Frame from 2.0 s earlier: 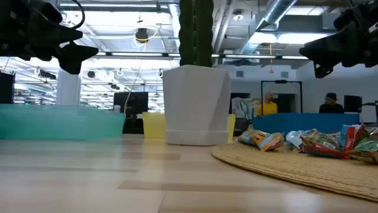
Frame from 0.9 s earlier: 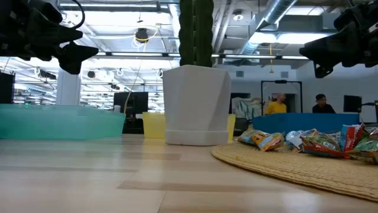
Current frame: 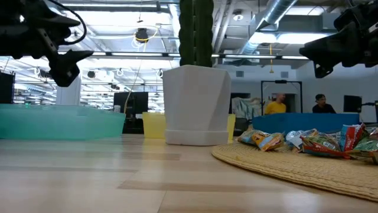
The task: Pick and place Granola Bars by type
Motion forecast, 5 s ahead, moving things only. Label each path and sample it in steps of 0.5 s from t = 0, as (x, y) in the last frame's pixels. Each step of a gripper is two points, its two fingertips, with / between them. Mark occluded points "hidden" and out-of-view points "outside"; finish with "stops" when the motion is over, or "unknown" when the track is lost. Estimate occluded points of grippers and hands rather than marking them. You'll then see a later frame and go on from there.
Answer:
robot's left gripper: (93, 52)/(80, 26) (97, 51)/(83, 34) (97, 47)/(82, 39) stops
robot's right gripper: (304, 49)/(299, 53) (304, 49)/(299, 53) (304, 49)/(299, 53) (304, 49)/(299, 53) (304, 45)/(302, 54) (321, 56)/(321, 63) outside outside outside outside outside

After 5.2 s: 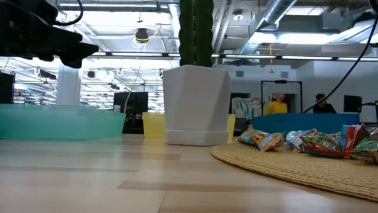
robot's left gripper: (97, 48)/(82, 39) (97, 48)/(82, 39) (97, 48)/(82, 39) (97, 48)/(82, 39) (97, 48)/(82, 39) (97, 48)/(82, 39) (97, 48)/(82, 39) (98, 48)/(83, 39) (90, 7)/outside outside outside

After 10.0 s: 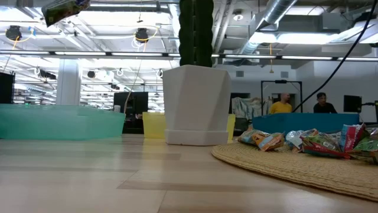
green-wrapped granola bar: (65, 9) (58, 38) (50, 66) (43, 95) (48, 112) (52, 130) stops
robot's left gripper: (77, 2)/(77, 1) (72, 15)/(72, 14) (64, 54)/(64, 54) (63, 91)/(62, 91) (69, 104)/(67, 104) (62, 112)/(58, 112) (66, 106)/(62, 107) (96, 44)/(95, 42) outside outside outside

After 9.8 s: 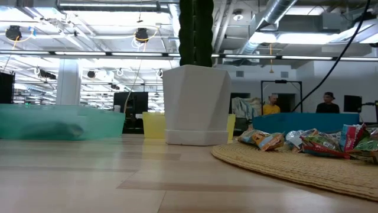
blue-wrapped granola bar: hidden hidden hidden hidden hidden hidden hidden hidden (61, 11) (61, 21) (62, 36)
robot's left gripper: outside outside outside outside outside outside outside outside outside (58, 39)/(58, 39) (54, 46)/(54, 46)

